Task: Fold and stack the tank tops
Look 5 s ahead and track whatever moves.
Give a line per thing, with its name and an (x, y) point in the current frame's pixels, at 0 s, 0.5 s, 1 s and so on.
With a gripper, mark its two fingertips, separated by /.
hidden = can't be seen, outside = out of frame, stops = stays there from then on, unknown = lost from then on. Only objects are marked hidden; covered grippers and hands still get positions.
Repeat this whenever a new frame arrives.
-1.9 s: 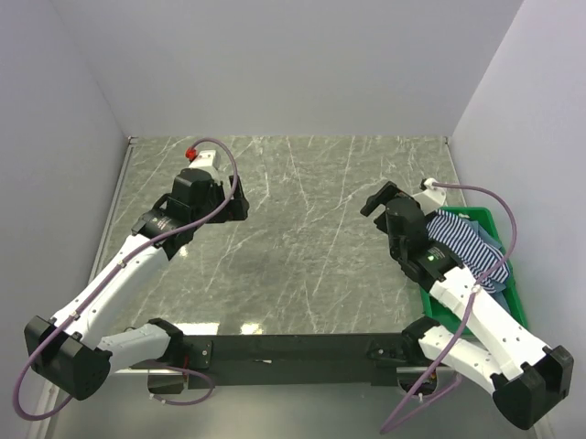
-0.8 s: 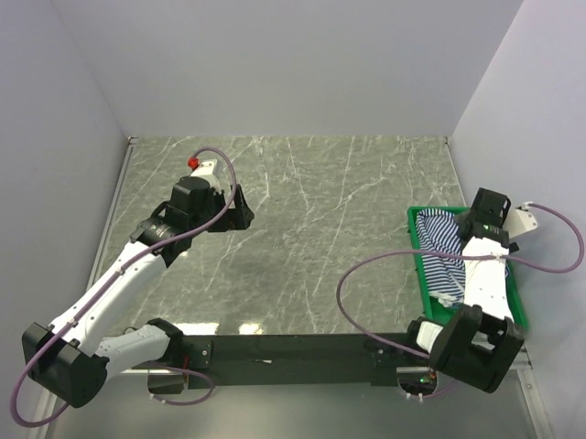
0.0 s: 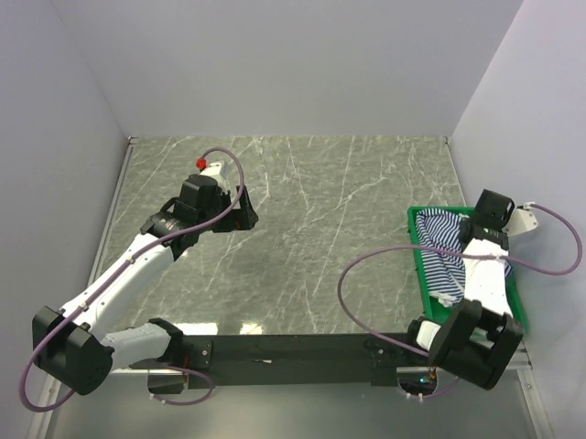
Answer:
blue and white striped tank top: (459, 255) (448, 242) (342, 130) (310, 167) (278, 206) (271, 215) stops
robot's left gripper: (228, 219)/(257, 218) (227, 219)/(256, 217) (208, 213)/(239, 207) (196, 221)/(224, 208) (231, 235)/(247, 222) (228, 201)/(240, 184) (240, 199)/(253, 183) (247, 198)/(259, 184) (250, 195)/(260, 183) (254, 187)/(261, 179) (252, 189)/(261, 180)
robot's right gripper: (473, 232)/(473, 232) (457, 161)/(457, 161) (372, 68)/(372, 68) (299, 236)/(319, 235) (278, 175)/(299, 176) (263, 178)/(278, 177) (262, 209)/(276, 207) (279, 211)/(279, 211) (292, 192)/(292, 192) (303, 188)/(303, 188) (303, 188)/(303, 188)

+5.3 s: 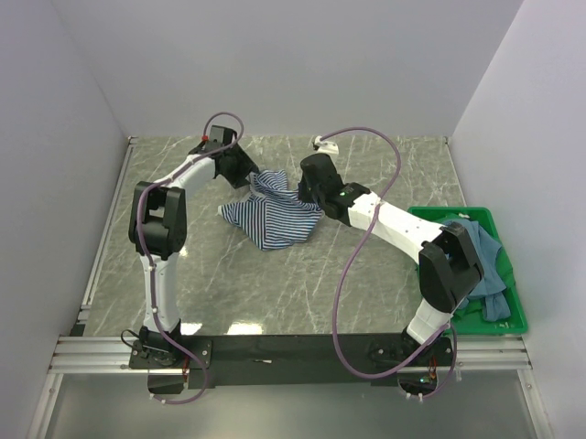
blue and white striped tank top: (274, 214) (275, 213) (280, 192) (284, 128) (282, 157) (280, 186) (278, 204) (278, 204) (274, 206) (260, 218) (258, 222)
robot's left gripper: (250, 183)/(260, 173) (260, 181)/(269, 173) (267, 167)/(267, 167) (230, 61)/(230, 61) (219, 236)/(225, 227) (207, 244)/(215, 235) (220, 229)/(230, 225) (221, 235)/(227, 234) (216, 235)/(216, 235) (200, 231)/(200, 231) (203, 242)/(203, 242)
robot's right gripper: (304, 188)/(304, 188) (305, 188)/(305, 188) (324, 164)/(324, 164) (333, 73)/(333, 73) (343, 230)/(355, 236) (344, 228)/(362, 235) (353, 219)/(370, 226) (347, 219)/(363, 225) (342, 228)/(357, 234) (325, 243)/(341, 246) (313, 271)/(329, 275)

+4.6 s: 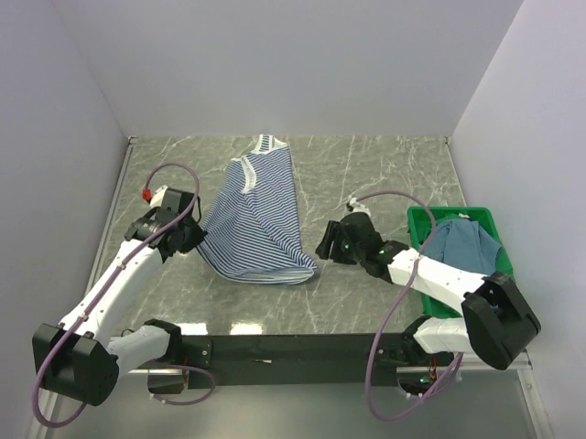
blue and white striped tank top: (258, 219) (258, 223) (258, 223) (262, 204) (265, 185) (270, 174) (282, 184) (280, 142) (281, 145) (289, 195) (296, 202)
robot's left gripper: (200, 239)/(200, 239) (203, 243)/(203, 243) (205, 243)/(205, 243) (205, 244)/(205, 244) (198, 229)/(198, 229) (146, 89)/(146, 89) (159, 79)/(159, 79) (210, 49)/(210, 49) (191, 91)/(191, 91) (220, 263)/(220, 263) (215, 217)/(215, 217)
robot's right gripper: (317, 250)/(333, 253) (311, 275)/(327, 279) (301, 281)/(315, 280) (302, 287)/(308, 286) (313, 248)/(313, 248) (391, 122)/(391, 122) (400, 119)/(400, 119) (355, 69)/(355, 69) (357, 110)/(357, 110) (355, 260)/(355, 260) (364, 217)/(364, 217)

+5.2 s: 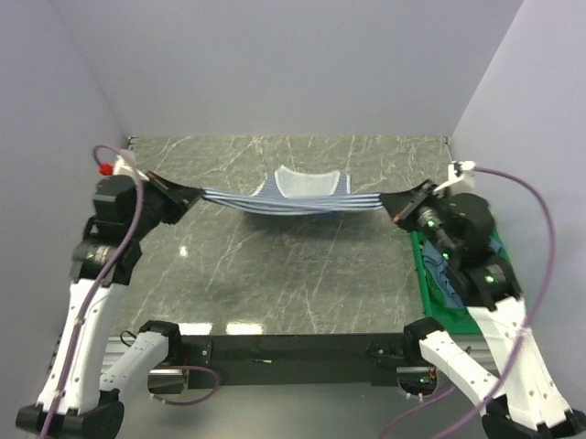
blue and white striped tank top: (298, 195) (298, 191) (290, 123) (283, 108) (289, 203) (288, 211) stops
robot's left gripper: (202, 190)/(202, 190) (185, 142)/(185, 142) (208, 56)/(208, 56) (200, 88)/(200, 88) (218, 254)/(218, 253) (205, 236)/(214, 227) (169, 181)/(173, 174) (168, 177)/(171, 172) (174, 189)/(177, 185) stops
robot's right gripper: (382, 195)/(382, 195) (408, 154)/(408, 154) (356, 52)/(356, 52) (359, 99)/(359, 99) (350, 257)/(354, 259) (329, 258)/(344, 263) (217, 252)/(228, 250) (207, 263)/(216, 261) (210, 282)/(219, 279) (216, 284)/(224, 281) (202, 261)/(210, 258)

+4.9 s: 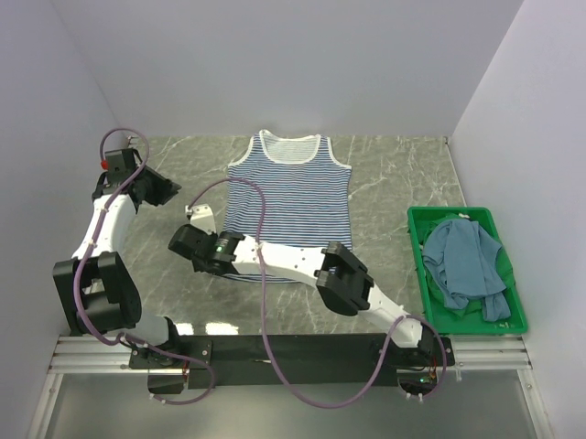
blue and white striped tank top: (287, 211) (287, 211) (287, 211) (298, 218) (300, 224) (299, 227) (284, 230) (270, 234) (276, 237) stops
robot's left gripper: (177, 191)/(179, 187) (177, 191)/(180, 187) (178, 192)/(180, 188) (212, 216)/(217, 209) (216, 207)/(222, 200) (219, 207)/(219, 207) (204, 204)/(204, 204) (198, 186)/(198, 186) (235, 184)/(235, 184) (245, 185)/(245, 185) (250, 187)/(251, 187)
robot's right gripper: (200, 260)/(209, 257) (212, 267)/(220, 264) (218, 272)/(218, 272) (267, 305)/(267, 305) (263, 305)/(263, 305) (265, 307)/(265, 307) (240, 316)/(240, 316) (228, 297)/(228, 297) (259, 303)/(259, 303) (267, 304)/(267, 304) (273, 304)/(273, 304)

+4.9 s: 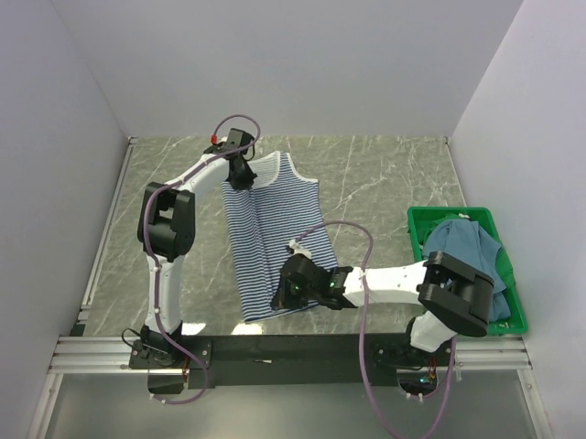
robot's left gripper: (249, 188)/(249, 188) (252, 182)/(261, 177) (234, 197)/(236, 196) (223, 187)/(225, 185) (225, 167)/(235, 159) (272, 229)/(281, 225) (296, 254)/(306, 251) (306, 259)/(317, 257) (327, 280)/(340, 279) (324, 297)/(336, 299) (323, 317)/(334, 320)
robot's right gripper: (272, 305)/(272, 305) (281, 296)/(291, 297) (262, 294)/(264, 293) (221, 300)/(223, 300) (252, 230)/(261, 230) (317, 177)/(327, 179) (312, 178)/(322, 180) (314, 183)/(318, 184) (330, 191)/(330, 191) (341, 204)/(341, 204) (342, 204)/(342, 204)

